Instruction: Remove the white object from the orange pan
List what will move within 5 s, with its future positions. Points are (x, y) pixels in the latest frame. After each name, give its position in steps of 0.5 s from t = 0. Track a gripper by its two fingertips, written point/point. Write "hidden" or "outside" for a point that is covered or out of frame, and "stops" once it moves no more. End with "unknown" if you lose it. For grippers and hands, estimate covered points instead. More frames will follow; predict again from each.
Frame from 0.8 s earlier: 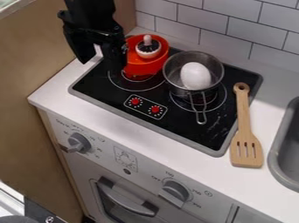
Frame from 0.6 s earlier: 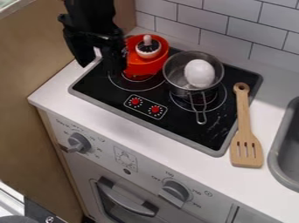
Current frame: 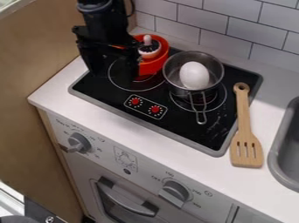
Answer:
white toy mushroom with black gills: (148, 47) (148, 47) (148, 47) (148, 47) (148, 47) (148, 48) (149, 47) (149, 46) (148, 40) (149, 41) (151, 58)
black robot gripper: (98, 76)/(130, 82) (106, 66)/(139, 75) (125, 43)/(156, 54) (132, 39)/(160, 52) (132, 42)/(158, 54) (132, 47)/(157, 57) (134, 51)/(158, 58) (133, 51)/(157, 57) (133, 44)/(160, 54) (131, 45)/(162, 56) (132, 62)/(166, 74)

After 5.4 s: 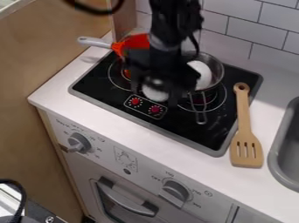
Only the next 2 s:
white toy mushroom with black gills: (156, 90) (154, 111) (143, 128) (140, 128) (137, 129)
black robot gripper: (135, 94)/(171, 107) (132, 114)/(169, 128) (122, 131)/(158, 147) (120, 123)/(157, 138) (118, 116)/(157, 130)

